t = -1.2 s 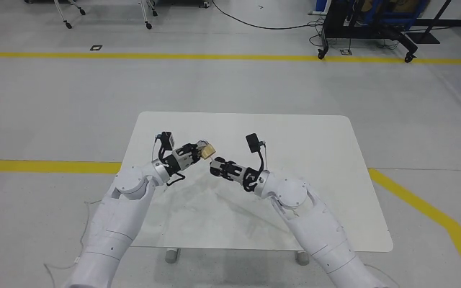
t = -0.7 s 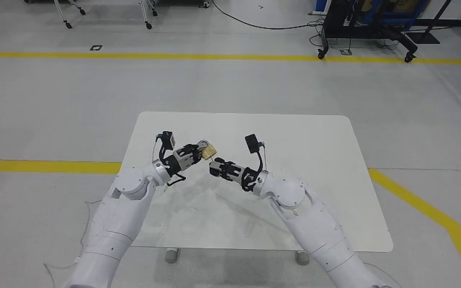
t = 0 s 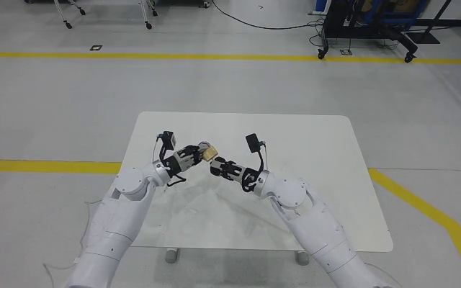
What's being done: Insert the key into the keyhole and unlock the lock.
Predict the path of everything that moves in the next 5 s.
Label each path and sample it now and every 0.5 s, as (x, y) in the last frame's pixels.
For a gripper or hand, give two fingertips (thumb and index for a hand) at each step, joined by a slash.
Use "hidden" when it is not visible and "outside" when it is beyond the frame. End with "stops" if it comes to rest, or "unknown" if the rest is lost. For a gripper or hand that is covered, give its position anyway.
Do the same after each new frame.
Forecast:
brass padlock: (208, 151) (210, 151) (209, 151) (207, 149) (205, 147) (204, 145) (203, 144) (202, 143) (202, 143) (201, 144) (198, 144)
small silver key: (215, 161) (216, 159) (215, 158) (214, 158) (212, 156) (211, 153) (209, 150) (207, 150) (206, 150) (205, 151) (203, 152)
robot's left gripper: (211, 144)/(211, 144) (214, 147)/(214, 147) (212, 145)/(212, 145) (208, 141)/(208, 141) (208, 141)/(208, 141) (207, 139)/(207, 139) (205, 137)/(205, 137) stops
robot's right gripper: (211, 162)/(211, 162) (212, 159)/(212, 159) (210, 156)/(214, 160) (212, 157)/(215, 161) (213, 157)/(213, 157) (217, 142)/(216, 146) (212, 142)/(209, 151) (209, 146)/(205, 159) (205, 147)/(202, 155) (208, 145)/(208, 145) (211, 141)/(210, 142)

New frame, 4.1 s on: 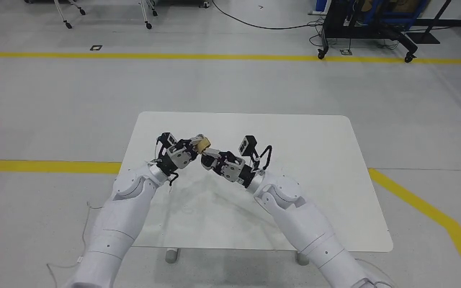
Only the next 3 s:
brass padlock: (202, 143) (200, 144) (198, 144) (200, 149) (219, 169) (238, 190) (242, 194)
small silver key: (206, 150) (204, 151) (202, 152) (205, 157) (226, 175) (247, 193) (251, 197)
robot's left gripper: (205, 136)/(205, 136) (207, 137)/(206, 137) (202, 134)/(202, 134) (200, 134)/(200, 133) (243, 170)/(243, 170) (239, 191)/(250, 186) (214, 152)/(220, 132)
robot's right gripper: (205, 148)/(203, 154) (210, 143)/(209, 143) (211, 140)/(211, 141) (230, 133)/(219, 154) (270, 139)/(266, 156) stops

